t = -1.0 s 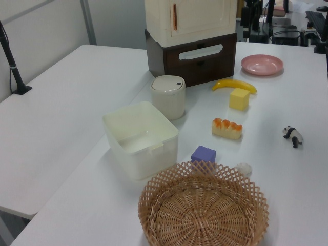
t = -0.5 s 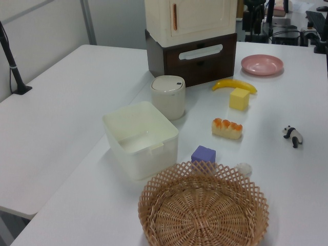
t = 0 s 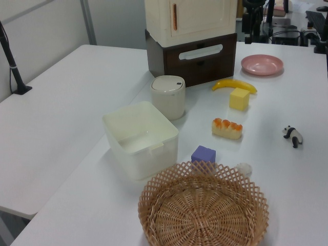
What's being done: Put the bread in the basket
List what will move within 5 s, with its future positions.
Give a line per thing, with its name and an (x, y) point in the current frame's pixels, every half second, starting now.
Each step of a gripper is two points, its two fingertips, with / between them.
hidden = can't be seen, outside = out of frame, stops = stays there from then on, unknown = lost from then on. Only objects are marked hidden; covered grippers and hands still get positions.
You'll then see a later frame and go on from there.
toy bread loaf: (227, 129) (227, 129) (227, 129) (227, 129) (227, 129) (227, 129) (227, 129) (227, 128) (226, 119) (227, 89) (222, 90)
robot gripper: (248, 43)/(257, 35) (248, 44)/(256, 36) (251, 42)/(259, 34) (247, 40)/(255, 32) (242, 55)/(250, 46) (234, 92)/(241, 80) (229, 125)/(235, 111) (226, 137)/(232, 124) (226, 125)/(229, 118) (227, 96)/(230, 88) (222, 98)/(225, 89)

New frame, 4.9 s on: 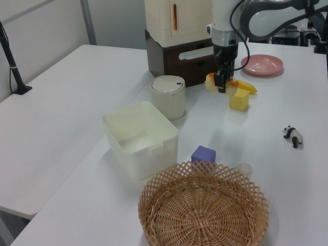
toy bread loaf: (222, 84) (220, 117) (221, 147) (220, 165) (202, 192) (183, 218) (179, 221) stops
robot gripper: (222, 92)/(225, 84) (220, 126)/(224, 116) (221, 157)/(224, 146) (218, 177)/(222, 164) (213, 181)/(223, 163) (211, 172)/(225, 151) (216, 145)/(226, 125) (226, 100)/(232, 83) (233, 65)/(239, 52) (238, 58)/(245, 46) (244, 51)/(248, 40)

